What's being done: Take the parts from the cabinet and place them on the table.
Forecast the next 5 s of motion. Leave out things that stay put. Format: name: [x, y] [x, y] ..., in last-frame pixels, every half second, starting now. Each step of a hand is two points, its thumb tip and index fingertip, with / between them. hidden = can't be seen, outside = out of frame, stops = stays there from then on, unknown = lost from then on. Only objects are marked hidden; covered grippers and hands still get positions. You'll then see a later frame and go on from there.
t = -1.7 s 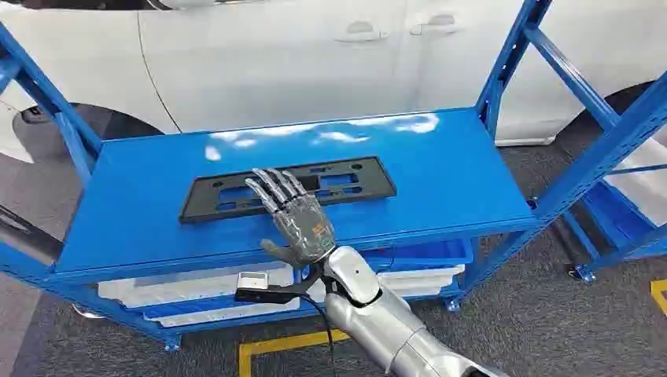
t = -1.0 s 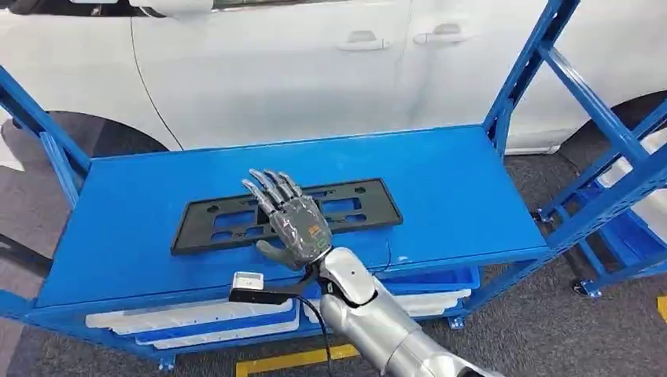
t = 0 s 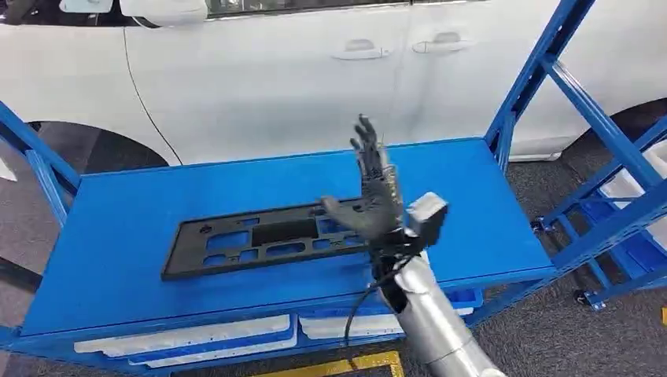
black license plate holder: [281, 238] [277, 241] [272, 244] [267, 247] [279, 246] [278, 247] [275, 248] [271, 250] [278, 241] [285, 234] [328, 104]
right robot hand: [321, 200]/[352, 141] [283, 243]/[287, 189] [246, 285]/[221, 237] [208, 328]/[155, 285] [211, 331]/[154, 292] [223, 315]/[176, 276] [238, 294]/[203, 254] [253, 273]/[231, 231] [277, 266]/[273, 241] [281, 259]/[275, 235] [306, 158]/[325, 141]

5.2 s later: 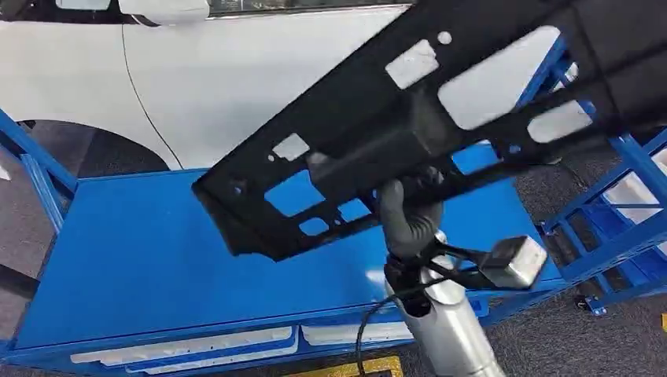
black license plate holder: [417, 130] [430, 163] [438, 183] [440, 185] [442, 187] [448, 188] [457, 190] stops
right robot hand: [393, 182]/[409, 167] [381, 239]/[401, 219] [374, 274]/[398, 251] [377, 277]/[401, 255] [380, 280]/[405, 259] [392, 282]/[415, 261] [409, 283]/[431, 261] [415, 280]/[436, 259] [414, 280]/[435, 259] [415, 280]/[436, 259] [400, 282]/[424, 261]

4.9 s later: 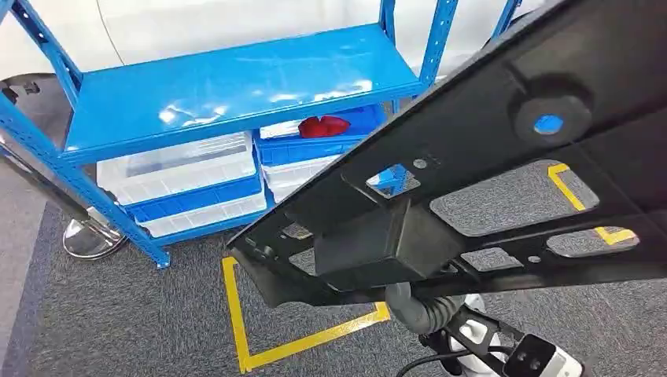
black license plate holder: [459, 187] [469, 196] [479, 205] [486, 206] [489, 196] [489, 192] [484, 194] [479, 187] [479, 183] [482, 181] [486, 185]
right robot hand: [397, 281]/[421, 260] [414, 288]/[437, 266] [431, 294]/[453, 272] [442, 294]/[464, 271] [446, 283]/[468, 262] [445, 281]/[467, 260] [441, 283]/[463, 261] [436, 275]/[459, 255] [433, 271]/[456, 252] [434, 269]/[457, 250] [439, 273]/[462, 253]

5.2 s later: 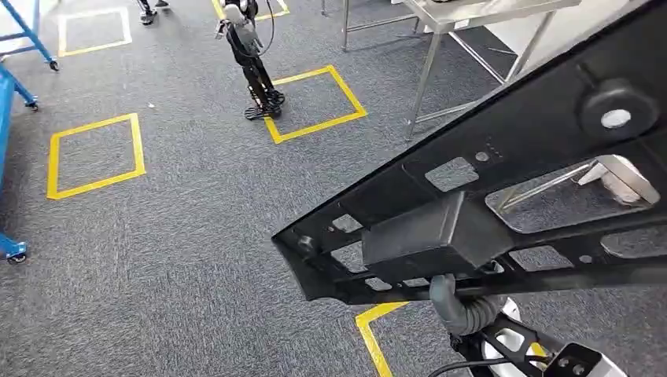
black license plate holder: [488, 187] [498, 200] [494, 203] [485, 195] [484, 186] [481, 185] [479, 184] [479, 184] [474, 180] [470, 175] [467, 173]
right robot hand: [442, 276]/[465, 256] [451, 286]/[474, 266] [449, 292]/[472, 270] [443, 286]/[466, 265] [442, 274]/[464, 254] [440, 272]/[463, 252] [436, 270]/[459, 250] [437, 271]/[460, 251] [431, 267]/[454, 248] [424, 263]/[448, 244] [419, 261]/[443, 242]

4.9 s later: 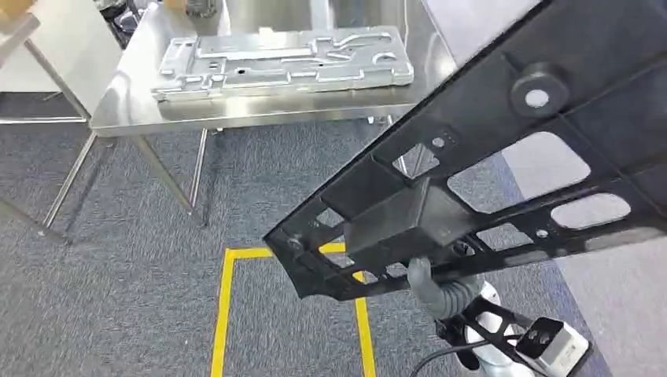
black license plate holder: [467, 172] [467, 175] [465, 178] [465, 178] [470, 177] [490, 185] [453, 121] [377, 111] [306, 188] [298, 213] [295, 213]
right robot hand: [419, 260]/[443, 242] [420, 263]/[444, 244] [418, 265]/[442, 246] [418, 265]/[442, 246] [421, 265]/[446, 246] [446, 261]/[471, 242] [448, 189]/[468, 162] [394, 157]/[399, 129] [311, 203]/[298, 186] [297, 225]/[282, 202] [366, 164]/[355, 111]

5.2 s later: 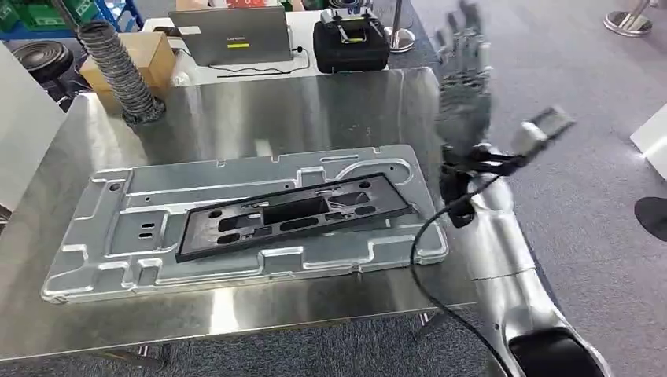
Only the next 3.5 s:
black license plate holder: [293, 215] [320, 210] [305, 187] [308, 163] [310, 138] [309, 114] [307, 90] [318, 72]
right robot hand: [440, 104]/[439, 33] [631, 224]/[663, 187] outside outside outside outside outside outside

